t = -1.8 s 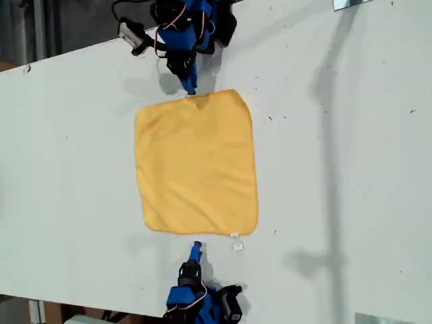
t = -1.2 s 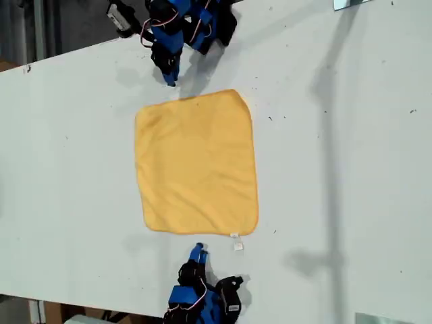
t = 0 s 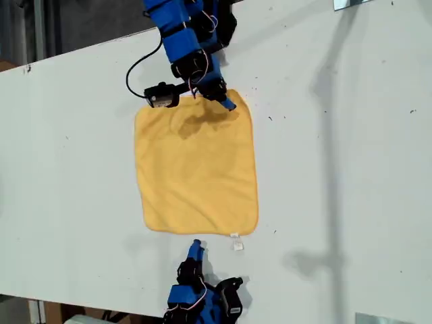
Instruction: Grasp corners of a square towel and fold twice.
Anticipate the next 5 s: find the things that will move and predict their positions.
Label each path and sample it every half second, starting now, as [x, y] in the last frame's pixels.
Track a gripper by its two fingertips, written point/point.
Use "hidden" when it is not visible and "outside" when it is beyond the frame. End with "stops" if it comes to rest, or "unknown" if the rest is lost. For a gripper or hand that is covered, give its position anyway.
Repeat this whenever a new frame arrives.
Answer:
yellow towel: [196, 164] [196, 164] [195, 163] [194, 163] [195, 163] [196, 162] [197, 162] [186, 163] [166, 164] [164, 166] [162, 167]
robot's left gripper: [201, 245]/[200, 241] [202, 245]/[200, 242] [202, 245]/[201, 242] [209, 246]/[208, 243] [233, 228]/[235, 221] [241, 221]/[244, 213] [244, 214]/[245, 214] [234, 222]/[234, 222] [164, 229]/[164, 228] [131, 232]/[131, 232] [135, 228]/[135, 228]
robot's right gripper: [221, 85]/[226, 102] [238, 87]/[244, 105] [235, 91]/[240, 107] [233, 92]/[233, 92] [234, 95]/[234, 95] [237, 96]/[237, 97] [237, 96]/[237, 97] [213, 100]/[213, 100] [152, 105]/[152, 106] [128, 113]/[128, 114] [135, 109]/[135, 109]

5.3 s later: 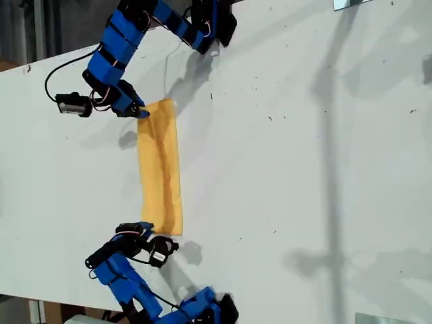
yellow towel: [160, 168] [160, 168] [162, 168] [164, 167] [164, 164] [163, 147] [159, 151] [160, 164] [162, 169] stops
robot's left gripper: [149, 228]/[149, 228] [166, 231]/[166, 231] [162, 234]/[164, 220] [156, 244]/[156, 231] [168, 262]/[165, 253] [180, 258]/[177, 252] [182, 256]/[179, 249] [180, 257]/[176, 251] [180, 257]/[176, 251] [179, 257]/[176, 251] [187, 252]/[185, 246]
robot's right gripper: [143, 108]/[143, 108] [157, 108]/[157, 108] [158, 105]/[162, 127] [148, 90]/[148, 114] [161, 94]/[162, 116] [162, 84]/[162, 85] [140, 108]/[140, 108] [145, 156]/[145, 157] [150, 165]/[151, 174] [138, 153]/[139, 167] [184, 94]/[180, 107]

